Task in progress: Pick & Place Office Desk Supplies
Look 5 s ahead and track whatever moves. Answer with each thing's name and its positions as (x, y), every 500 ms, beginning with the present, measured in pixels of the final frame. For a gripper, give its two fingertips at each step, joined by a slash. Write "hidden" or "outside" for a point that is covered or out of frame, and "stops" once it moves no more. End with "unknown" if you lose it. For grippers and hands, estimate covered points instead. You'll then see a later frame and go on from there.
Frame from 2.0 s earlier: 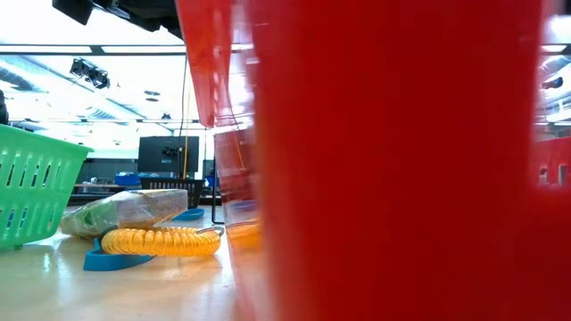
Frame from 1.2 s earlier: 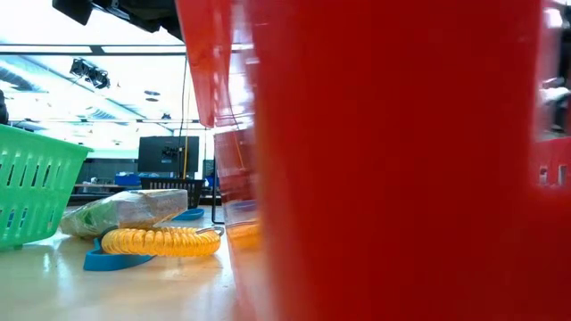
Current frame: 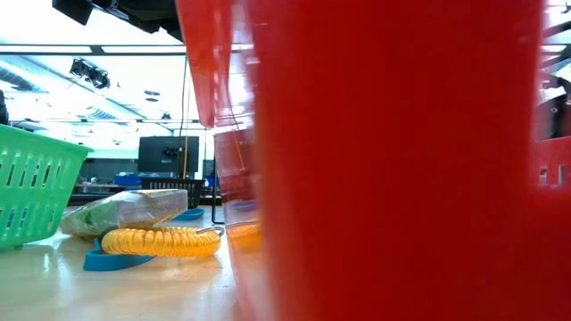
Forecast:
robot's left gripper: (222, 14)/(211, 5) (222, 14)/(211, 5) (225, 7)/outside outside outside outside outside outside outside outside outside

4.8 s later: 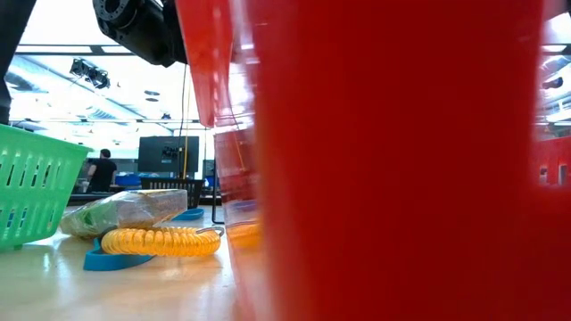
robot's left gripper: outside outside outside outside outside outside outside (335, 76)/(330, 72) (346, 87)/(315, 68) (354, 86)/(307, 55) outside
robot's right gripper: outside outside outside outside outside (508, 9)/(449, 55) (527, 69)/(477, 98) (532, 81)/(485, 105) (531, 79)/(484, 103) stops

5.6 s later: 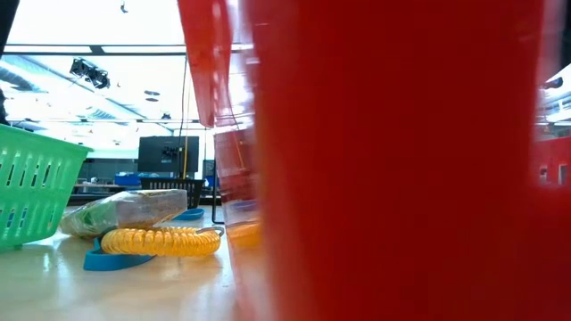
blue rubber band: (186, 214) (186, 214) (186, 214) (186, 214) (186, 214) (185, 214) (185, 214) (186, 202) (189, 171) (192, 141) (194, 122)
robot's left gripper: (363, 66)/(346, 58) outside outside (172, 126)/(167, 123) (167, 186)/(156, 190) (180, 195)/(167, 201) (181, 220)/(168, 226) (169, 223)/(168, 223) (169, 179)/(169, 179) (203, 90)/(203, 90) (199, 121)/(199, 121)
robot's right gripper: (527, 81)/(482, 105) (518, 64)/(471, 91) (514, 55)/(466, 83) (503, 51)/(457, 78) (510, 71)/(464, 93) (517, 81)/(471, 101) (519, 84)/(473, 103) (518, 84)/(472, 103) (517, 81)/(471, 101) (494, 23)/(443, 52) (492, 19)/(440, 48)

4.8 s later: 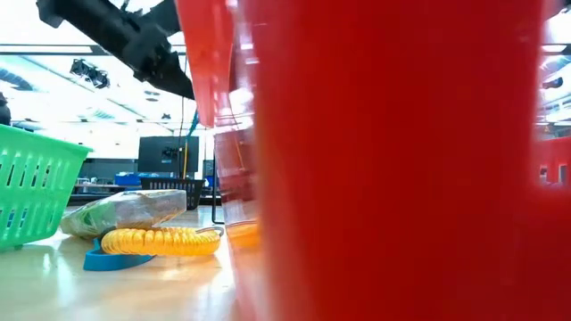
orange coil wristband: hidden hidden hidden hidden hidden hidden hidden hidden (167, 181) (165, 159) (170, 164)
robot's left gripper: (203, 103)/(204, 103) (183, 151)/(184, 151) (179, 168)/(183, 169) (183, 165)/(190, 166) (185, 158)/(183, 149) (126, 181)/(111, 172) (102, 227)/(88, 226) (121, 216)/(121, 216) (177, 168)/(177, 168) (177, 147)/(177, 147) (168, 151)/(168, 151)

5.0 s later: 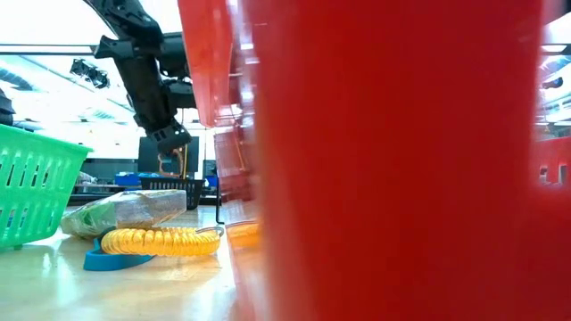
orange coil wristband: (170, 164) (170, 175) (171, 177) hidden hidden hidden hidden hidden hidden hidden hidden
orange coil wristband: hidden hidden hidden hidden hidden hidden hidden hidden hidden (175, 129) (186, 121)
robot's left gripper: (168, 151)/(168, 151) (168, 160)/(171, 165) (163, 172)/(170, 179) (170, 168)/(178, 173) (178, 135)/(171, 125) (151, 187)/(132, 180) (137, 233)/(112, 234) (140, 232)/(139, 233) (157, 173)/(157, 173) (193, 105)/(193, 105) (197, 116)/(197, 116)

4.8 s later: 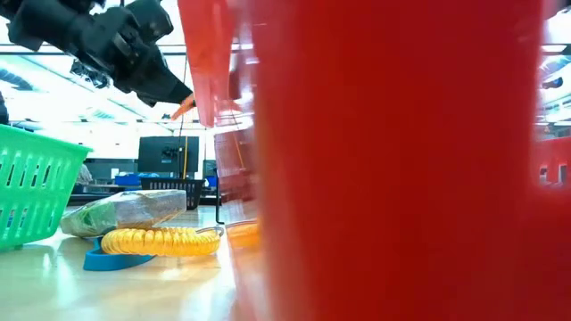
orange coil wristband: (186, 106) (187, 144) (173, 173) (185, 170) hidden hidden hidden hidden hidden hidden hidden
robot's left gripper: (199, 105)/(199, 105) (190, 131)/(190, 131) (164, 171)/(164, 172) (177, 165)/(184, 167) (156, 169)/(166, 172) (167, 167)/(171, 162) (127, 160)/(113, 145) (58, 190)/(21, 181) (46, 231)/(15, 236) (35, 229)/(34, 229) (125, 172)/(125, 172)
robot's right gripper: (492, 21)/(441, 49) (492, 22)/(441, 49) (493, 21)/(441, 49) (492, 22)/(440, 49) (493, 22)/(441, 49) (493, 22)/(441, 49) (488, 25)/(437, 51) (480, 27)/(433, 51) (481, 28)/(433, 53) (481, 28)/(434, 53) (479, 23)/(432, 49)

